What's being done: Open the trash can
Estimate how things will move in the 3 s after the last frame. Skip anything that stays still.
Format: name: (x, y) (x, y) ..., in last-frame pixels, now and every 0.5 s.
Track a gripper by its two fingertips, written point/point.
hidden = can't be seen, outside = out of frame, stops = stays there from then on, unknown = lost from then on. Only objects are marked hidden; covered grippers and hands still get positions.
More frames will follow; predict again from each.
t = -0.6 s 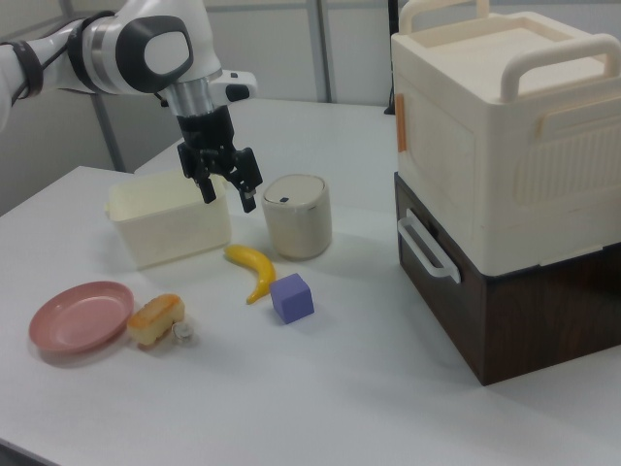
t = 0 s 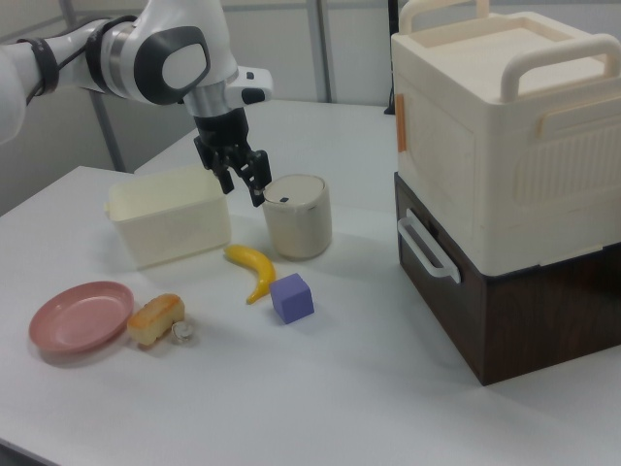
gripper: (261, 203)/(232, 191) (276, 189)/(261, 182) (296, 195)/(286, 190) (291, 187)/(283, 183) (292, 190)/(286, 187) (293, 196)/(287, 194) (291, 192)/(284, 189)

